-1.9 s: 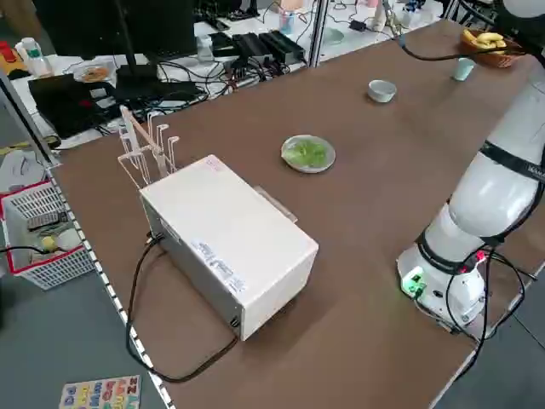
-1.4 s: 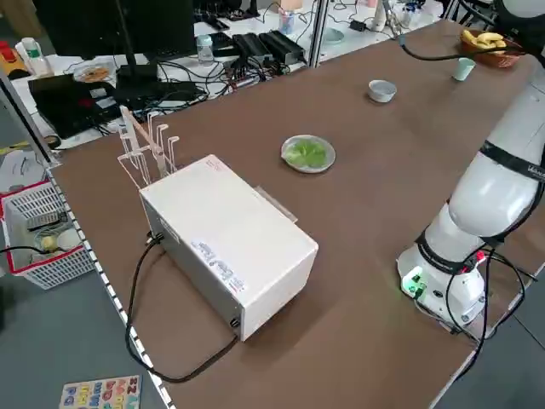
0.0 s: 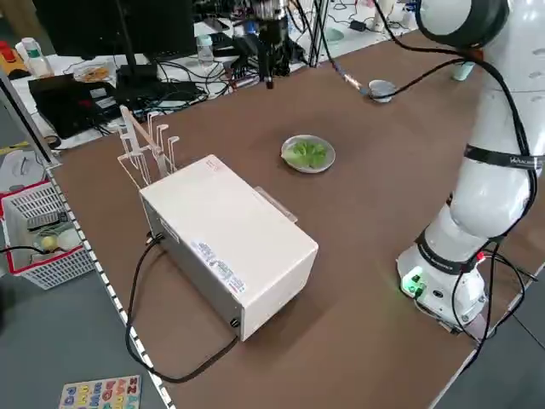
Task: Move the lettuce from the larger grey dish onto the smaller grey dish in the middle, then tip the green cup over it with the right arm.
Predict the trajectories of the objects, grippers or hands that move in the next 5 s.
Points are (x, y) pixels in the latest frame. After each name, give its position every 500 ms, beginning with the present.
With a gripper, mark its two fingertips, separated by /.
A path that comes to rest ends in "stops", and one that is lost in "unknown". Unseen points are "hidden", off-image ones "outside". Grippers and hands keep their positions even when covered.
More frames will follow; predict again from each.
green lettuce leaf: (306, 153) (306, 153) (306, 153) (306, 153) (306, 153) (306, 150) (309, 131) (312, 112) (320, 95) (350, 85) (381, 76)
robot's left gripper: (285, 78)/(271, 89) (287, 108)/(281, 122) (292, 132)/(289, 146) (294, 135)/(292, 149) (300, 141)/(298, 155) (302, 146)/(300, 156) (304, 150)/(304, 152) (303, 125)/(303, 125) (316, 86)/(316, 87) (354, 71)/(354, 71) (375, 67)/(376, 68)
robot's right gripper: outside (478, 5)/(493, 6) (470, 22)/(486, 26) (466, 36)/(482, 42) (463, 42)/(478, 50) (456, 51)/(470, 59) (453, 54)/(466, 62) (451, 54)/(464, 63) (452, 57)/(465, 65) (455, 61)/(470, 69) (454, 65)/(470, 72)

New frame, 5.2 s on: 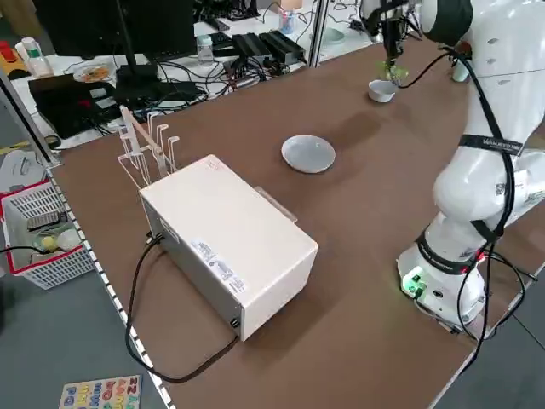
green lettuce leaf: (393, 72) (391, 75) (389, 79) (387, 83) (381, 84) stops
pale green cup: (462, 70) hidden hidden hidden hidden hidden hidden hidden (404, 63) (404, 65) (402, 68)
robot's left gripper: (388, 65)/(388, 66) (379, 65)/(380, 66) (381, 73)/(381, 74) (386, 79)/(386, 79) (378, 79)/(379, 82) (379, 77)/(383, 85) (378, 56)/(386, 72) (346, 49)/(357, 63) (319, 42)/(324, 56) (321, 23)/(310, 35) (325, 5)/(306, 16)
robot's right gripper: (452, 66)/(469, 73) (452, 69)/(464, 74) (442, 63)/(455, 66) (434, 58)/(446, 62) (426, 57)/(437, 61) (421, 56)/(433, 60) (416, 56)/(427, 60) (405, 60)/(415, 63) (400, 63)/(410, 65) (398, 68)/(407, 70) (398, 70)/(406, 71)

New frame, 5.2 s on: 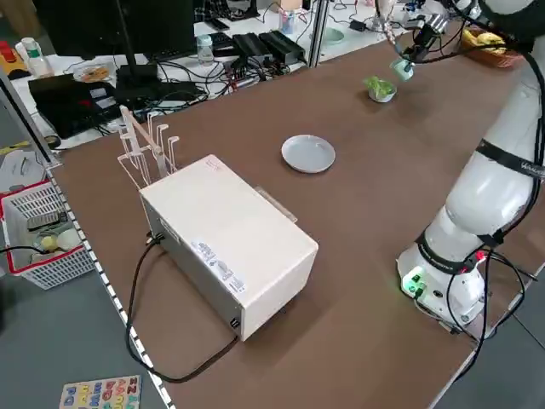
robot's right gripper: (398, 70)/(406, 71) (400, 71)/(405, 71) (400, 72)/(404, 70) (400, 75)/(404, 73) (402, 79)/(404, 76) (401, 79)/(403, 75) (401, 80)/(402, 76) (402, 81)/(402, 76) (403, 81)/(402, 76) (405, 80)/(403, 74) (407, 79)/(403, 72)

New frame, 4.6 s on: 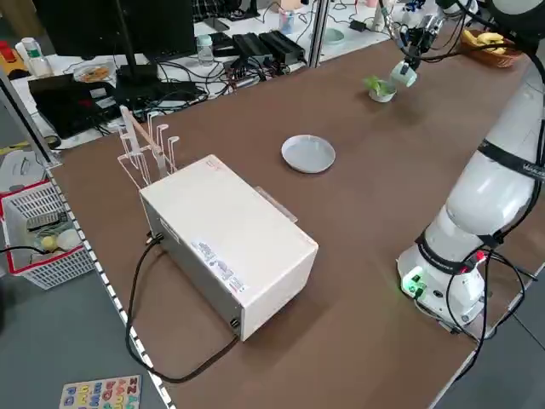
pale green cup: (404, 74) (405, 73) (406, 72) (405, 71) (405, 70) (405, 68) (414, 62) (425, 54) (437, 46) (447, 47) (457, 51)
robot's right gripper: (405, 80)/(403, 74) (407, 79)/(403, 72) (409, 78)/(403, 71) (409, 77)/(401, 69) (409, 77)/(401, 69) (404, 74)/(406, 68) (404, 66)/(413, 66) (422, 49)/(433, 52) (433, 45)/(443, 48) (436, 47)/(447, 51) (449, 51)/(460, 57)

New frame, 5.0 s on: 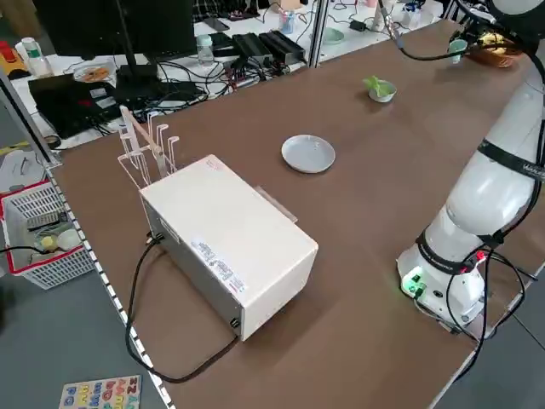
pale green cup: (457, 51) (457, 62) (458, 66) stops
robot's left gripper: outside/(305, 4) outside/(305, 4) outside/(305, 4) outside/(305, 4) outside/(305, 4) outside/(305, 4) outside/(301, 5) outside/(301, 4) outside/(300, 5) outside/(292, 8) outside/(297, 5)
robot's right gripper: (449, 51)/(460, 57) (448, 66)/(460, 70) (449, 66)/(461, 71) (449, 65)/(465, 71) (452, 63)/(467, 69) (455, 39)/(470, 45) (444, 21)/(455, 26) (444, 4)/(444, 4) outside outside outside

